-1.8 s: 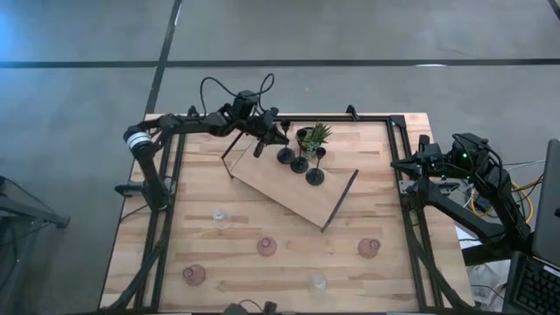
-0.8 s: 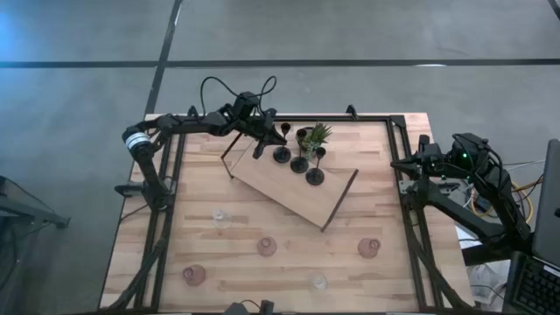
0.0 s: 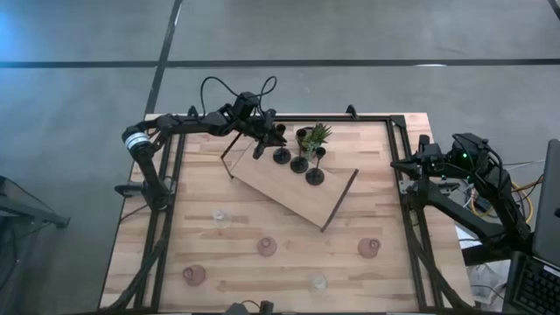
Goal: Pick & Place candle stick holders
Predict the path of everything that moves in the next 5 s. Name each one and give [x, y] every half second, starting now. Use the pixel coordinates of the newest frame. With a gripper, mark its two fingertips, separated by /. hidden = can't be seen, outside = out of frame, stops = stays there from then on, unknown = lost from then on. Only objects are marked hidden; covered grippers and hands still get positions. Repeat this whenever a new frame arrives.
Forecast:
robot's left gripper: [285, 141]/[284, 144] [284, 141]/[283, 145] [284, 140]/[283, 145] [285, 137]/[284, 145] [283, 134]/[281, 142] [267, 127]/[267, 135] [238, 133]/[236, 144] [231, 158]/[234, 170] [238, 179]/[241, 190] [241, 193]/[243, 204] [249, 204]/[252, 218]

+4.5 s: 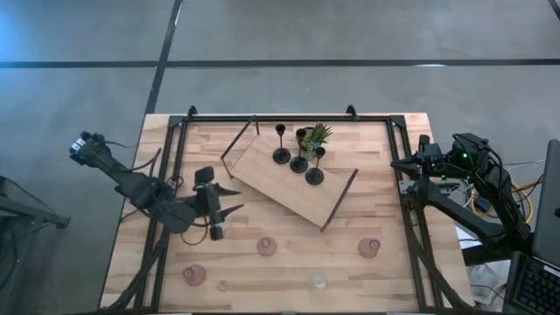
pink glass candle holder: [267, 246] [267, 246] [267, 246] [267, 246] [267, 246] [267, 246] [267, 239] [275, 198] [270, 185] [265, 173] [261, 163]
robot's left gripper: [241, 193]/[243, 204] [249, 204]/[252, 218] [255, 218]/[257, 231] [258, 233]/[258, 246] [266, 237]/[266, 251] [272, 237]/[272, 249] [276, 233]/[276, 241] [277, 185]/[282, 191] [270, 165]/[276, 168] [263, 155]/[269, 157] [258, 151]/[265, 153]

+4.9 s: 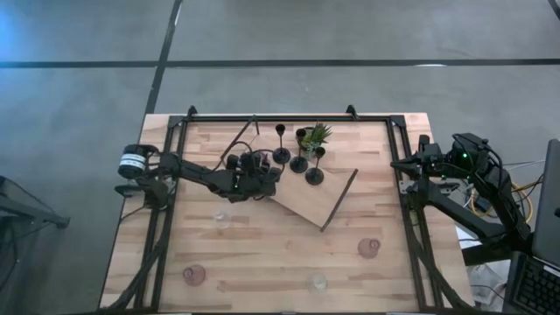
robot's left gripper: [259, 151]/[265, 153] [257, 150]/[264, 151] [255, 146]/[262, 147] [255, 145]/[262, 146] [255, 144]/[262, 145] [255, 143]/[261, 144] [254, 142]/[261, 143] stops

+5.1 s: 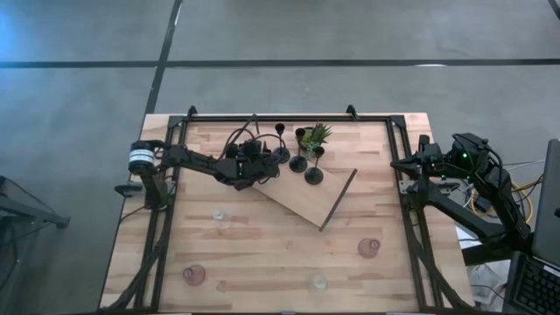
robot's left gripper: [252, 138]/[264, 140] [252, 139]/[264, 141] [252, 140]/[264, 142] [251, 142]/[263, 143] [252, 143]/[263, 144] [253, 145]/[265, 146] [254, 146]/[266, 147] [255, 149]/[266, 150] [256, 152]/[268, 154] [256, 156]/[268, 159] [261, 170]/[273, 175]

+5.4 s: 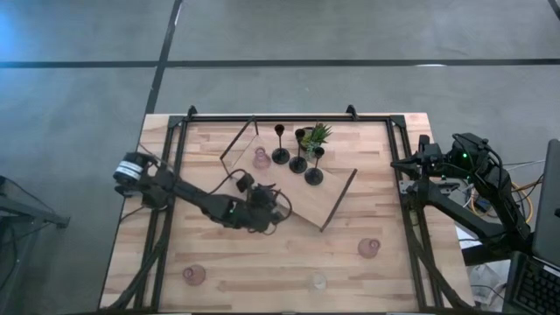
robot's left gripper: [276, 183]/[279, 187] [276, 163]/[276, 163] [272, 158]/[272, 158] [268, 154]/[268, 154] [263, 153]/[263, 153] [261, 151]/[261, 151] [260, 150]/[260, 150] [271, 159]/[271, 159] [277, 193]/[277, 193] [227, 214]/[228, 216] [210, 216]/[213, 226]

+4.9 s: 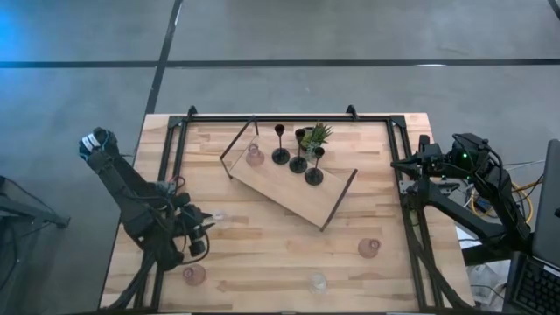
robot's left gripper: [212, 215]/[214, 223] [204, 219]/[210, 231] [210, 219]/[216, 230] [215, 212]/[222, 223] [219, 210]/[225, 221] [220, 209]/[225, 217] [222, 209]/[225, 214] [222, 209]/[226, 215] [224, 210]/[227, 215] [228, 210]/[232, 215] [233, 210]/[236, 215]

